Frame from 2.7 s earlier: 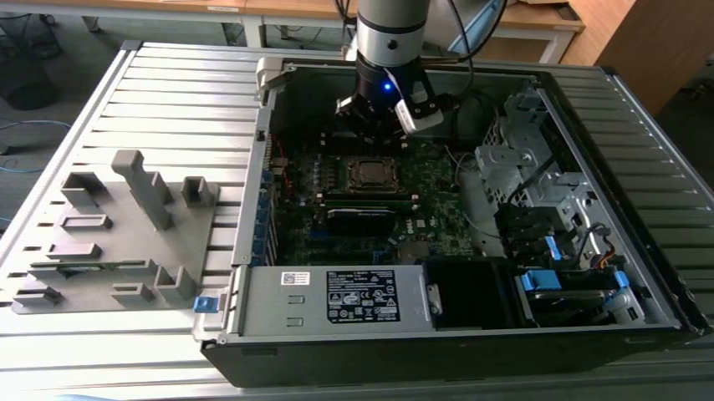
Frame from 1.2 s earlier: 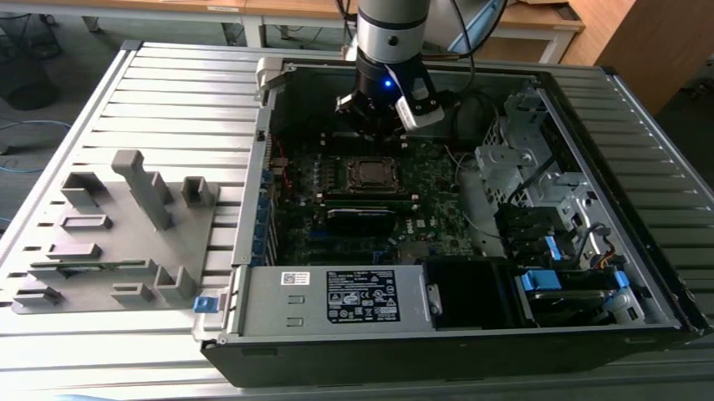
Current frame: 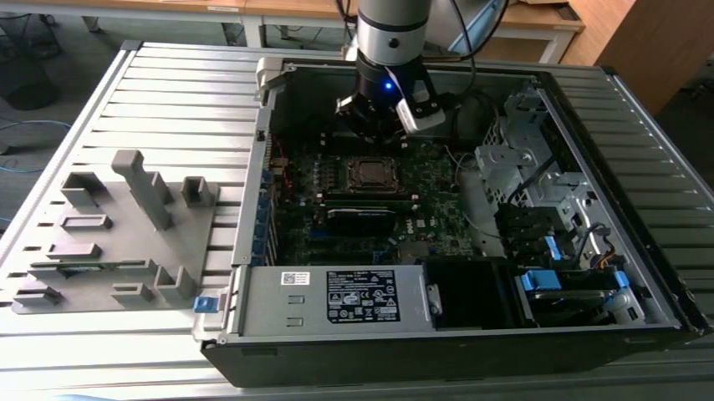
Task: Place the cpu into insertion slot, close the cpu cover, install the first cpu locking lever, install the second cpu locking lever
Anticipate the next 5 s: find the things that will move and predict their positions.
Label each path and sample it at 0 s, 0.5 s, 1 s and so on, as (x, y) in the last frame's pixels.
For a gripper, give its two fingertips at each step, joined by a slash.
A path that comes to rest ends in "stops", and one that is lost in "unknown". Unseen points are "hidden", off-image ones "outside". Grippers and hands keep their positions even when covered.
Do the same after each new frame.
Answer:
gripper: (381, 151)/(380, 151) (381, 155)/(381, 155) (382, 159)/(381, 159) (382, 163)/(382, 163) (383, 167)/(382, 167) (383, 170)/(383, 170) stops

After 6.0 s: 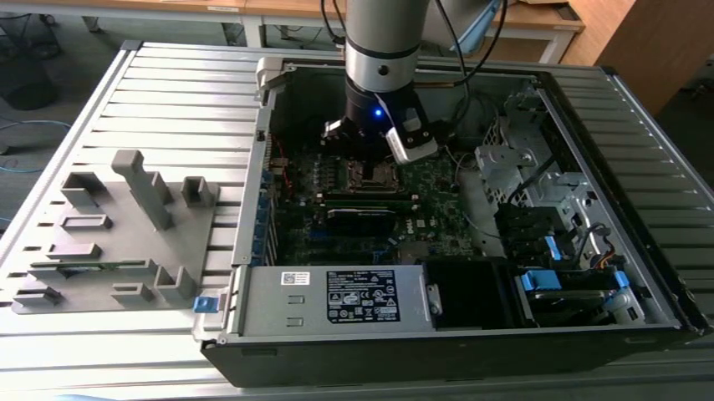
gripper: (372, 175)/(372, 175) (372, 175)/(372, 175) (370, 175)/(370, 175) (369, 175)/(368, 175) (369, 176)/(368, 176) (367, 177)/(366, 177) (364, 180)/(364, 180) (362, 183)/(362, 183) stops

